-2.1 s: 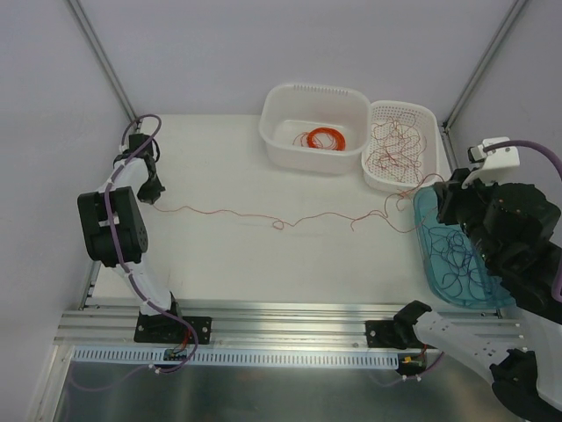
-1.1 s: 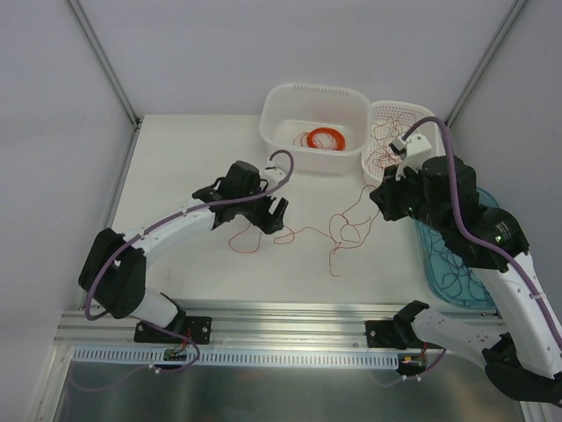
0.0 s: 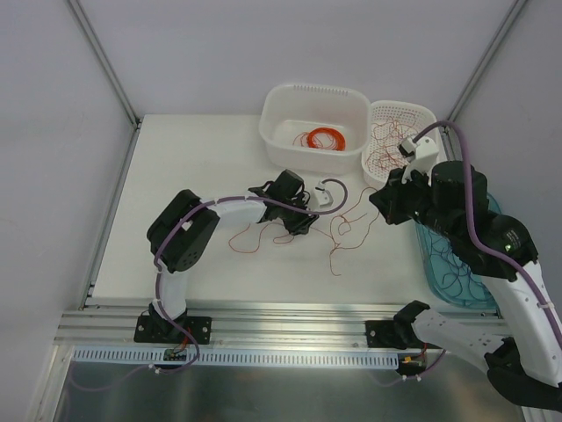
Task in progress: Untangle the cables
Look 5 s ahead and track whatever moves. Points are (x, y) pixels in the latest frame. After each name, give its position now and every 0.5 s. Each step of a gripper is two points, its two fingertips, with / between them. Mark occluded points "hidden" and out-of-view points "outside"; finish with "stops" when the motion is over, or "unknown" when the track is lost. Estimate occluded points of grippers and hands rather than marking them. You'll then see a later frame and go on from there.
long orange cable: (283, 232) (263, 228) (207, 211) (202, 213) (214, 222) (226, 231) stops
short orange cable: (353, 227) (362, 221) (377, 216) (378, 219) (342, 161) (315, 103) (314, 108) (316, 126) (318, 137) stops
robot's left gripper: (306, 226)/(308, 232) (271, 209)/(272, 210) (176, 191)/(177, 191) (190, 192)/(191, 191) (219, 223)/(237, 222) (212, 234)/(236, 233) (210, 243)/(236, 241) (206, 244)/(233, 241) (214, 228)/(241, 229) (222, 221)/(247, 236) (223, 218)/(244, 228)
robot's right gripper: (372, 195)/(372, 195) (391, 195)/(391, 195) (420, 200)/(420, 200) (412, 196)/(412, 196) (363, 147)/(363, 147) (351, 64)/(351, 64) (324, 75)/(324, 75) (310, 126)/(337, 113) (324, 173)/(354, 161) (349, 197)/(381, 184) (362, 212)/(394, 197)

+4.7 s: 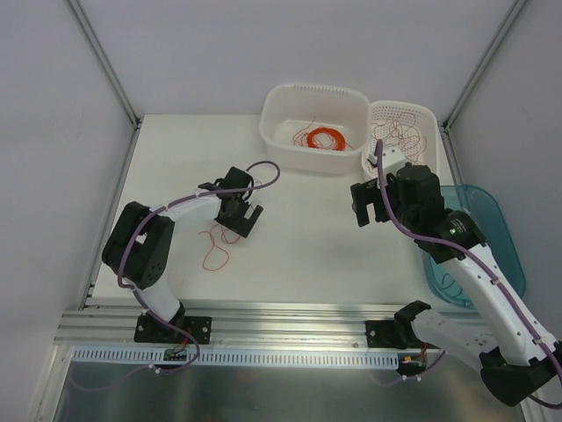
long orange cable: (227, 232) (227, 232) (230, 224) (263, 97) (288, 52) (300, 65) (309, 124) (312, 141) stops
robot's left gripper: (219, 218)/(244, 233) (230, 222)/(244, 228) (243, 224)/(244, 224) (265, 101)/(267, 101) (286, 36)/(287, 36) (303, 44)/(304, 44) (294, 102)/(316, 107) (272, 109)/(299, 113) (218, 162)/(250, 166) (156, 213)/(191, 213) (113, 271)/(147, 271)
robot's right gripper: (355, 205)/(386, 191) (363, 213)/(395, 199) (365, 216)/(397, 201) (379, 217)/(414, 203) (383, 219)/(418, 205) (381, 219)/(416, 205) (379, 221)/(413, 206) (379, 221)/(414, 207) (390, 222)/(427, 215) (425, 235)/(464, 233) (466, 282)/(501, 283)

